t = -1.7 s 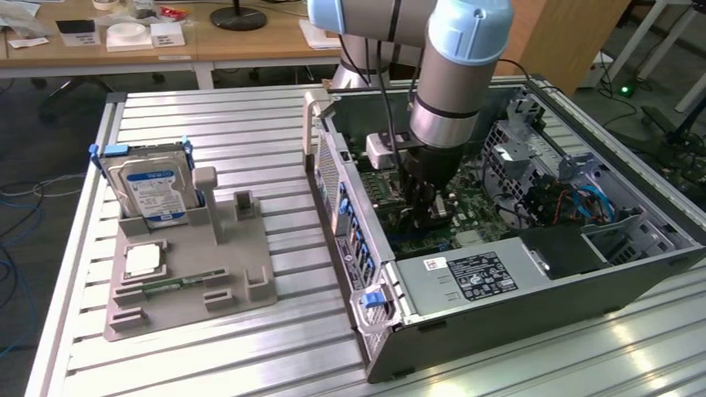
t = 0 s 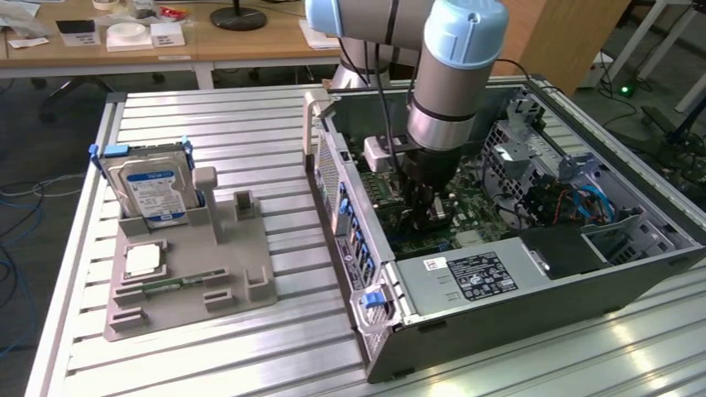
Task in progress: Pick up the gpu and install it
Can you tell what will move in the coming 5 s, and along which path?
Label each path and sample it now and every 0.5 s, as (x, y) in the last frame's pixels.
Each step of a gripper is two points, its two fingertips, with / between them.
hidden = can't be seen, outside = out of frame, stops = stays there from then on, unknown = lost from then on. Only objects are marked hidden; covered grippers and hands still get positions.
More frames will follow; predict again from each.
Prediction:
gripper: (408, 225)/(412, 235) (407, 226)/(411, 235) (407, 226)/(411, 235) (407, 222)/(413, 234) (410, 216)/(416, 228) (413, 207)/(419, 220) (416, 199)/(422, 211) (418, 200)/(422, 209) stops

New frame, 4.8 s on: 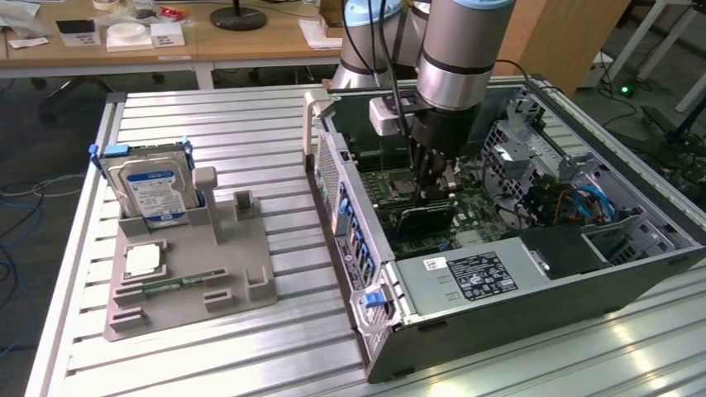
gripper: (420, 204)/(420, 204) (420, 204)/(420, 204) (418, 204)/(418, 205) (411, 206)/(411, 206) (405, 207)/(405, 207) (398, 208)/(398, 208) (396, 209)/(396, 209) (391, 210)/(391, 210) stops

